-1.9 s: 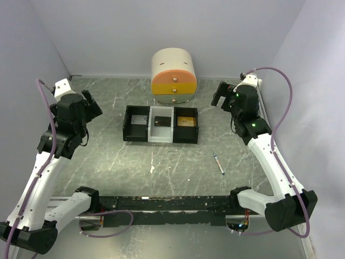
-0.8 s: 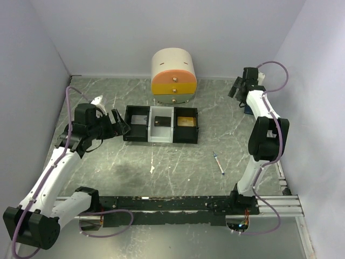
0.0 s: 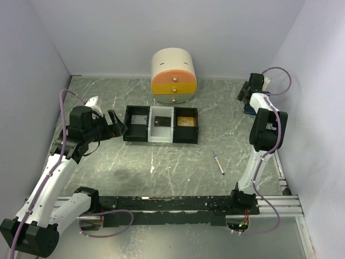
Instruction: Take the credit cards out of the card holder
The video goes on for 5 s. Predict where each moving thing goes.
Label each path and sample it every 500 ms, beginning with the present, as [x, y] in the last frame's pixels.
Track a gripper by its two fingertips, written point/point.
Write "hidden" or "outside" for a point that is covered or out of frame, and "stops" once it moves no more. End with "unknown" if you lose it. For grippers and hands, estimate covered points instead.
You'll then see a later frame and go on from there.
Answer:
blue card holder: [251, 108] [251, 108] hidden hidden [251, 108] [249, 106] [247, 108] [247, 110] [247, 110] [243, 109] [230, 107]
robot's right gripper: [243, 100]/[257, 107] [244, 99]/[256, 106] [246, 102]/[256, 109] [242, 113]/[249, 118] [252, 103]/[260, 110] [250, 108]/[253, 113] [247, 114]/[248, 115] [245, 117]/[246, 118] [248, 107]/[254, 116] [245, 105]/[252, 113] [236, 106]/[237, 107]

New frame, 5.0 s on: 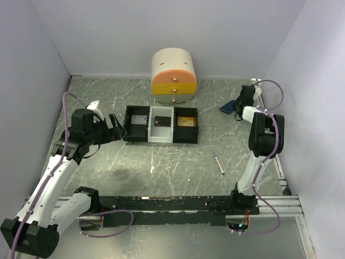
blue card holder: [229, 107] [225, 119] [211, 133] [189, 157] [176, 167] [170, 169] stops
robot's left gripper: [110, 135]/[126, 132] [111, 137]/[127, 133] [123, 145]/[135, 142] [130, 146]/[142, 144] [116, 148]/[130, 142] [96, 148]/[110, 138] [108, 149]/[121, 141] [132, 157]/[142, 153] [156, 167]/[168, 167] [160, 167]/[172, 168] [161, 168]/[170, 168]
robot's right gripper: [235, 107]/[236, 107] [231, 116]/[232, 117] [217, 130]/[218, 131] [192, 150]/[194, 150] [177, 158]/[179, 157] [169, 163]/[174, 161] [156, 162]/[166, 158] [178, 161]/[186, 162] [177, 163]/[183, 164] stops

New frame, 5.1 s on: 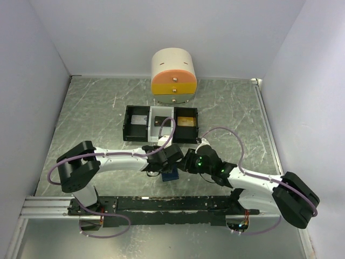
robot's left gripper: [162, 168]/[169, 168] [163, 168]/[169, 168] [163, 168]/[168, 168] [164, 168]/[168, 169] [165, 169]/[168, 170] [166, 170]/[168, 171] [160, 171]/[170, 172] [161, 172]/[172, 173] [156, 171]/[166, 171] [152, 173]/[160, 173] [152, 175]/[159, 173]
robot's right gripper: [176, 165]/[181, 166] [175, 169]/[180, 170] [174, 168]/[179, 168] [174, 167]/[180, 167] [174, 167]/[180, 167] [175, 167]/[181, 167] [174, 164]/[181, 164] [173, 164]/[180, 164] [171, 167]/[178, 167] [169, 166]/[176, 166] [169, 166]/[175, 166]

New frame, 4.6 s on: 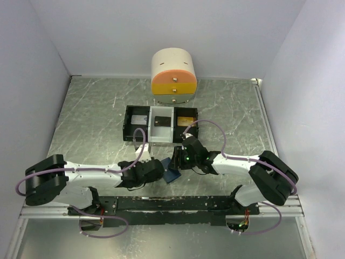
blue card holder: [169, 170] [168, 170] [168, 170] [168, 170] [168, 170] [167, 170] [166, 170] [168, 170] [165, 173] [161, 175] [163, 175]
robot's left gripper: [152, 174]/[158, 173] [154, 174]/[160, 172] [155, 174]/[157, 173] [153, 175]/[156, 174] [156, 174]/[156, 174] [156, 169]/[156, 169] [158, 167]/[158, 167] [163, 166]/[163, 166] [152, 174]/[152, 174] [141, 178]/[141, 178] [141, 178]/[141, 178]
robot's right gripper: [169, 166]/[176, 166] [169, 166]/[175, 166] [168, 167]/[175, 167] [168, 167]/[175, 167] [168, 168]/[175, 167] [165, 163]/[173, 162] [163, 162]/[171, 160] [163, 164]/[171, 162] [169, 162]/[175, 162] [166, 165]/[173, 164] [167, 160]/[174, 159]

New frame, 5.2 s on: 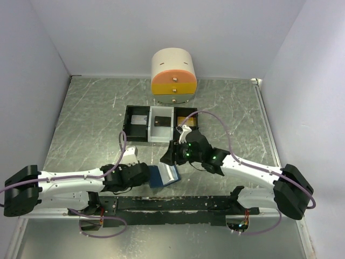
robot's left gripper: [142, 177]/[142, 177] [142, 178]/[142, 178] [144, 178]/[144, 178] [144, 177]/[144, 177] [143, 178]/[143, 178] [144, 179]/[144, 179] [143, 178]/[143, 178] [143, 179]/[143, 179] [141, 178]/[146, 177] [148, 176]/[151, 175] [151, 179]/[152, 179]
robot's right gripper: [161, 160]/[168, 158] [162, 166]/[170, 164] [158, 171]/[165, 170] [162, 165]/[173, 161] [159, 170]/[169, 167] [152, 175]/[161, 174] [151, 174]/[158, 175] [151, 177]/[154, 177] [152, 177]/[156, 177] [153, 177]/[155, 177] [158, 174]/[159, 174]

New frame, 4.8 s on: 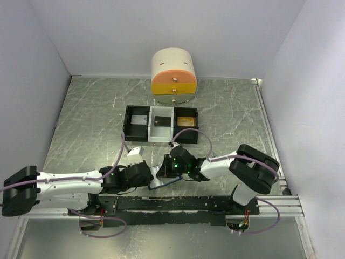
robot's right gripper: [156, 175]/[157, 175] [160, 167]/[163, 167] [168, 165]/[174, 165] [167, 168]/[172, 168] [164, 170]/[168, 170] [155, 173]/[159, 172] [155, 174]/[158, 174] [159, 171]/[161, 171] [162, 170]/[164, 169] [168, 162]/[174, 161] [167, 168]/[173, 168]

